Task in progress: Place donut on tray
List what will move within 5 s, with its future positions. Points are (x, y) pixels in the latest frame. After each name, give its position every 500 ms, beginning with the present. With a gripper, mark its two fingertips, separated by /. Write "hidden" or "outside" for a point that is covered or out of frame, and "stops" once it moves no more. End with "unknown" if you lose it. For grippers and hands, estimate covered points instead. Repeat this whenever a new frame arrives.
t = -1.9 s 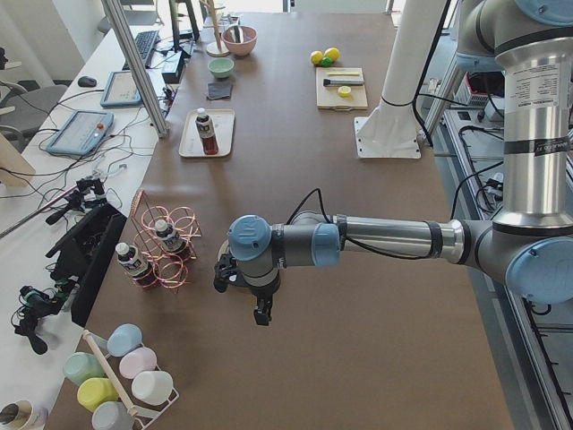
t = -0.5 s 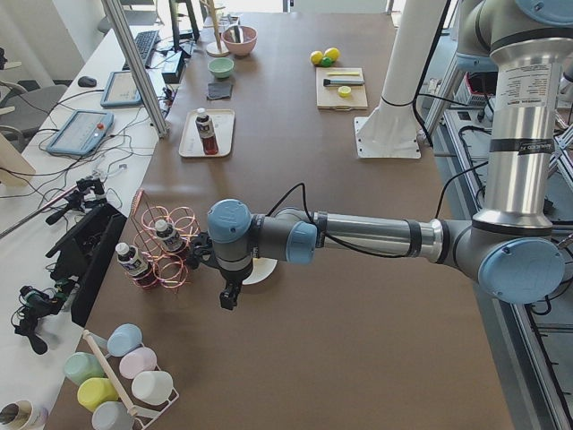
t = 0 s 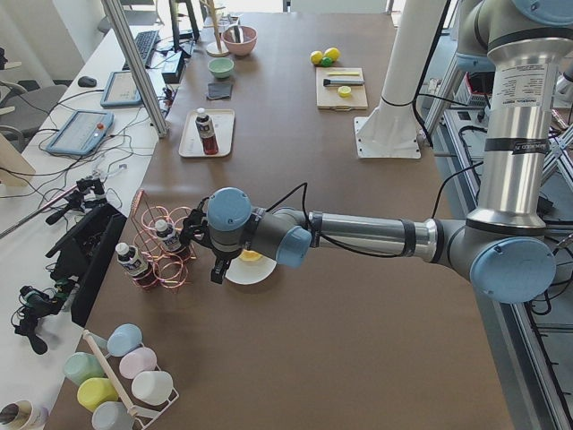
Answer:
yellow glazed donut: (252, 249) (252, 249) (252, 248) (252, 246) (252, 245) (252, 245) (252, 245) (250, 233) (245, 209) (239, 171) (249, 150)
round white plate: (248, 259) (248, 259) (248, 259) (248, 258) (248, 257) (248, 256) (248, 256) (248, 242) (246, 216) (242, 178) (251, 155)
robot's left gripper: (221, 275)/(233, 246) (222, 276)/(235, 250) (229, 279)/(240, 256) (226, 287)/(238, 263) (223, 298)/(234, 275) (226, 291)/(235, 271) (230, 292)/(238, 275) (236, 271)/(237, 270) (232, 245)/(232, 244) (231, 206)/(231, 205) (242, 178)/(242, 178)

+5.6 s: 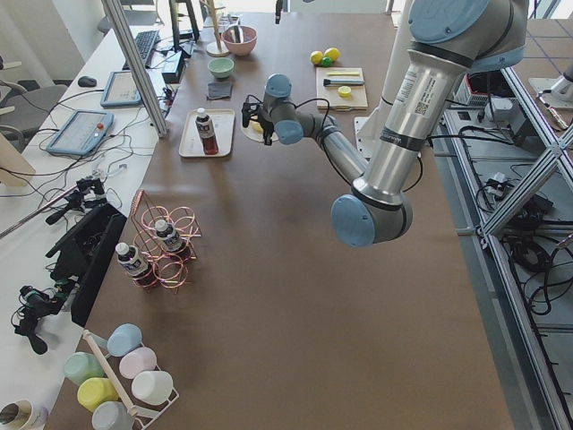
yellow glazed donut: (261, 125) (263, 114) (266, 102) (268, 97) stops
round white plate: (262, 128) (266, 117) (270, 105) (271, 100) stops
robot's left gripper: (264, 144)/(264, 143) (277, 121)/(277, 121) (276, 114)/(276, 114) (275, 113)/(275, 113) (275, 114)/(275, 113) stops
robot's right gripper: (276, 26)/(277, 22) (273, 44)/(277, 42) (278, 66)/(285, 65) (288, 82)/(295, 81) (290, 88)/(296, 88) (288, 90)/(294, 90) (285, 93)/(291, 92) stops

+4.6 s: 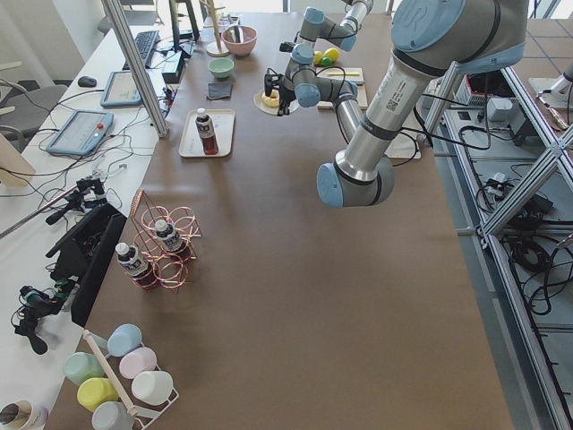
yellow glazed donut: (271, 99) (271, 98) (269, 98) (259, 96) (249, 95) (226, 100) (213, 107) (212, 112) (211, 117) stops
round white plate: (276, 102) (275, 102) (273, 101) (262, 100) (252, 98) (228, 104) (213, 111) (212, 116) (211, 121) stops
robot's left gripper: (279, 116)/(279, 116) (279, 116)/(279, 116) (280, 115)/(280, 115) (279, 123)/(280, 111) (269, 142)/(273, 123) (258, 163)/(266, 144) (257, 176)/(265, 156) (258, 177)/(266, 157) (258, 176)/(266, 157) (259, 182)/(267, 161) (247, 218)/(258, 195)
robot's right gripper: (287, 95)/(292, 94) (289, 96)/(290, 96) (289, 96)/(290, 96) (289, 95)/(290, 95) (279, 93)/(280, 93) (246, 103)/(247, 103) (225, 115)/(226, 115) (223, 120)/(226, 120) (223, 120)/(234, 120) (228, 98)/(243, 96) (248, 68)/(260, 64)

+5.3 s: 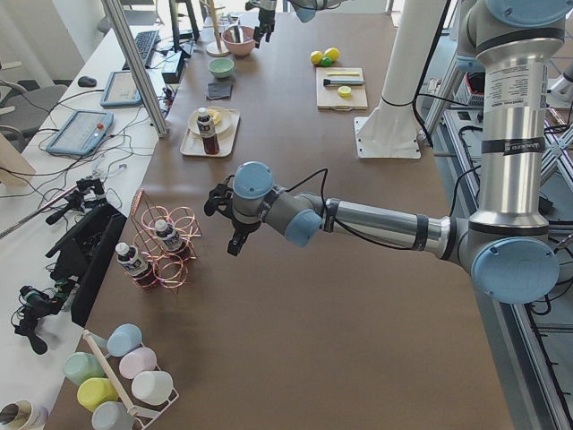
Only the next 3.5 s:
robot's left gripper: (236, 252)/(250, 227) (236, 309)/(253, 280) (253, 341)/(265, 307) (260, 355)/(270, 319) (256, 352)/(266, 317) (252, 345)/(260, 309) stops
robot's right gripper: (257, 49)/(266, 43) (272, 22)/(275, 12) (288, 11)/(288, 1) stops

